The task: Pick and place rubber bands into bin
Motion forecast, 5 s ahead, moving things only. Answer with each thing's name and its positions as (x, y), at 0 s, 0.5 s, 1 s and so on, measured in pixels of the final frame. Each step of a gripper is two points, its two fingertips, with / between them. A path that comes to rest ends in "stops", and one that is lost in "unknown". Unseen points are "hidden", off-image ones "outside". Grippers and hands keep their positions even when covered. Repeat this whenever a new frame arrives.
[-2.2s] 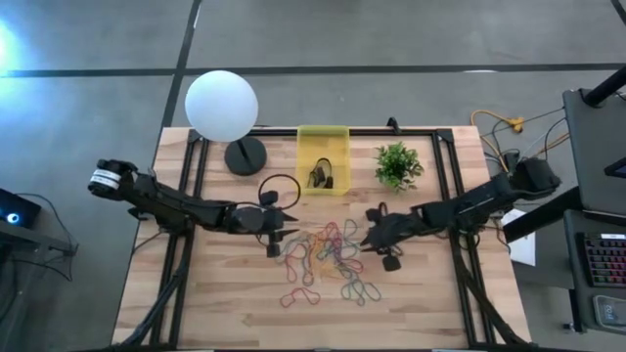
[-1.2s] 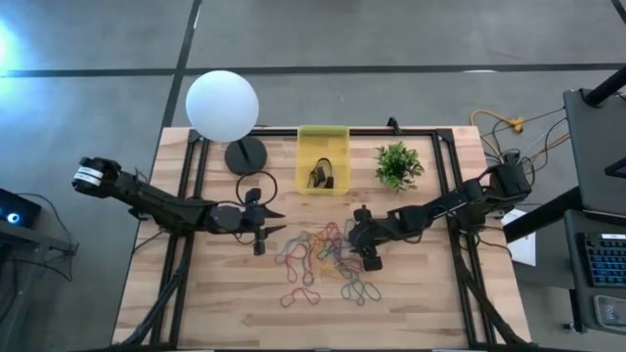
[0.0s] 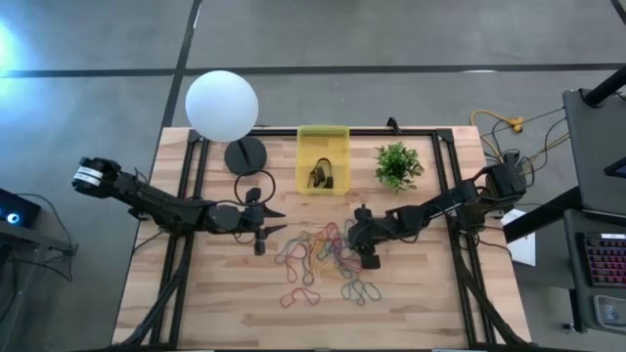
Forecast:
gray-green rubber band: (347, 234) (347, 234) (346, 235) (351, 232) (362, 234) (367, 235) stops
blue rubber band: (347, 247) (347, 247) (347, 244) (352, 238) (362, 241) (365, 244) stops
robot's right gripper: (351, 248)/(350, 242) (351, 245)/(351, 245) (349, 242)/(349, 242) (355, 233)/(355, 233) (372, 237)/(372, 237) (381, 241)/(381, 236) (379, 245)/(378, 236) (381, 250)/(380, 242) (380, 245)/(380, 244) (380, 244)/(380, 244) (374, 237)/(374, 237)

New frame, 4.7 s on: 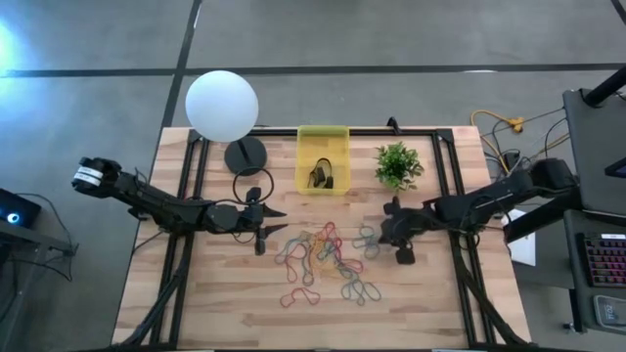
gray-green rubber band: (370, 234) (367, 232) (356, 215) (344, 193) (332, 166) (325, 153) stops
robot's right gripper: (378, 243)/(378, 243) (370, 231)/(370, 231) (359, 208)/(359, 208) (345, 184)/(345, 184) (333, 154)/(333, 154) (325, 142)/(325, 142) (330, 164)/(329, 157) (360, 213)/(357, 206) (370, 235)/(368, 228) (357, 259)/(354, 254) (355, 276)/(353, 271)

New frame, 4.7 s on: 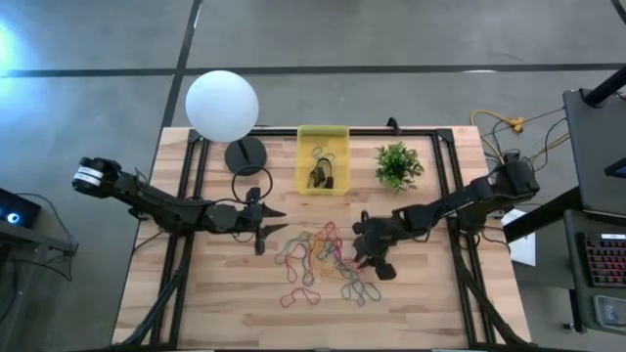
robot's right gripper: (357, 269)/(355, 264) (353, 276)/(351, 272) (352, 275)/(350, 270) (352, 273)/(351, 263) (348, 270)/(348, 260) (348, 270)/(348, 261) (347, 271)/(347, 262) (348, 271)/(348, 262) (347, 272)/(347, 264) (344, 276)/(344, 269) (349, 269)/(349, 269)

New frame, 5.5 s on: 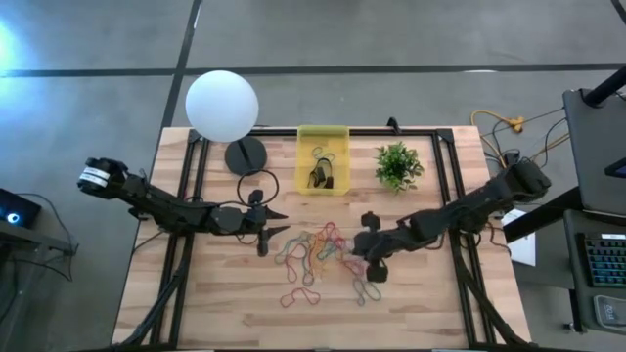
teal rubber band: (352, 250) (354, 246) (356, 242) (357, 242) (359, 242) (360, 242) (361, 242) (372, 239) (367, 243) (365, 247) (363, 251)
robot's right gripper: (353, 253)/(353, 253) (366, 231)/(366, 231) (368, 236)/(368, 236) (381, 242)/(382, 233) (377, 247)/(378, 236) (380, 243)/(380, 238) (380, 239)/(380, 239) (378, 225)/(378, 225) (372, 231)/(372, 231) (371, 248)/(371, 246) (377, 257)/(376, 249)

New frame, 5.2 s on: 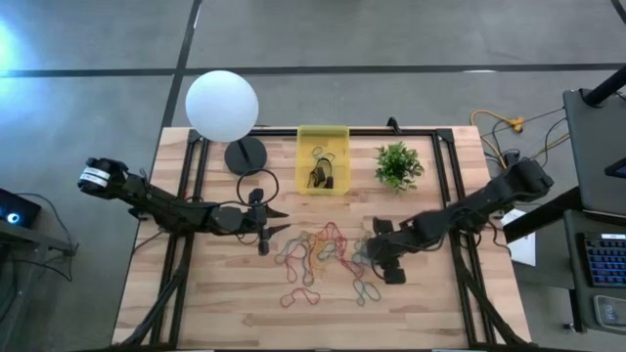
teal rubber band: (363, 253) (363, 253) (363, 253) (363, 253) (364, 253) (367, 248) (365, 227) (353, 202) (335, 175) (323, 169) (319, 173)
robot's right gripper: (374, 264)/(373, 256) (380, 272)/(378, 266) (379, 266)/(378, 261) (377, 265)/(376, 261) (378, 263)/(378, 263) (381, 245)/(381, 245) (375, 216)/(375, 216) (362, 192)/(362, 192) (338, 158)/(338, 158) (327, 159)/(327, 158) (334, 185)/(332, 176)

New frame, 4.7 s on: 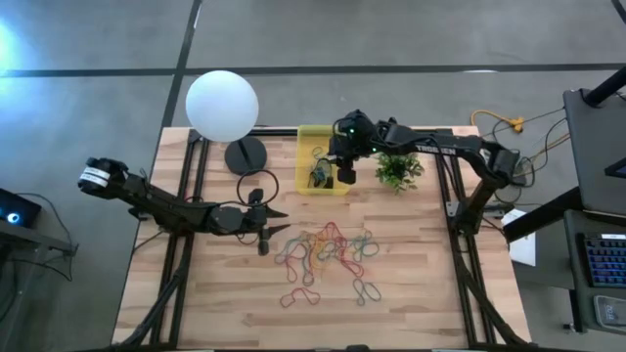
green rubber band: (291, 249) (291, 249) (291, 249) (291, 249) (291, 249) (291, 249) (295, 241) (298, 233) (319, 182) (319, 174) (319, 172)
robot's left gripper: (289, 216)/(290, 224) (288, 228)/(288, 236) (298, 232)/(299, 239) (301, 232)/(302, 239) (298, 235)/(299, 242) (295, 235)/(295, 238) (295, 229)/(295, 229) (306, 210)/(306, 210) (319, 169)/(319, 169) (315, 158)/(316, 160) (311, 187)/(312, 195)
robot's right gripper: (327, 163)/(328, 157) (342, 203)/(339, 194) (355, 231)/(351, 223) (370, 233)/(367, 224) (380, 231)/(377, 222) stops

